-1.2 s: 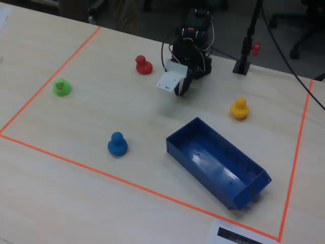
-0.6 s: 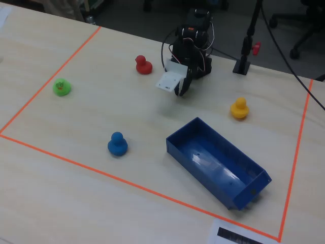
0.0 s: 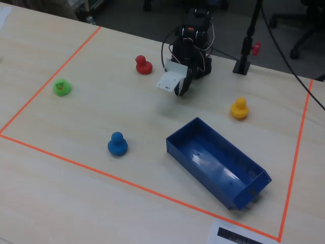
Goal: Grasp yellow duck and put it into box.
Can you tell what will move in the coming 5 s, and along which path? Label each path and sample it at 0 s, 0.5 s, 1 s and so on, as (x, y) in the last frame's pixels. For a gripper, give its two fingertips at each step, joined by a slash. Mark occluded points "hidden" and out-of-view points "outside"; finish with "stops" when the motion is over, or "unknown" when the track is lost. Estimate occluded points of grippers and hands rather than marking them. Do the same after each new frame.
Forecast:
gripper: (179, 96)/(179, 96) (179, 96)/(179, 96) (179, 96)/(179, 96) (179, 96)/(179, 96) (179, 96)/(179, 96) (178, 84)/(185, 87) (217, 83)/(243, 89) (224, 95)/(247, 103) (228, 95)/(251, 103) (234, 100)/(257, 107) (232, 108)/(243, 111)

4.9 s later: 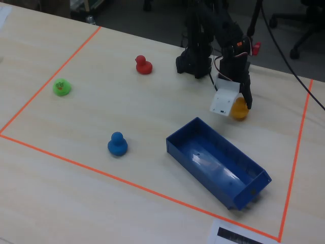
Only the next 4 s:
yellow rubber duck: (239, 109) (224, 99) (228, 124) (233, 148) (225, 151) (217, 154) (211, 156) stops
gripper: (231, 106)/(248, 111) (226, 101)/(228, 102) (230, 118)/(232, 118) (236, 149)/(238, 149) (217, 152)/(220, 153) (206, 136)/(227, 144) (188, 77)/(188, 77) (181, 97)/(181, 97) (180, 96)/(180, 96)

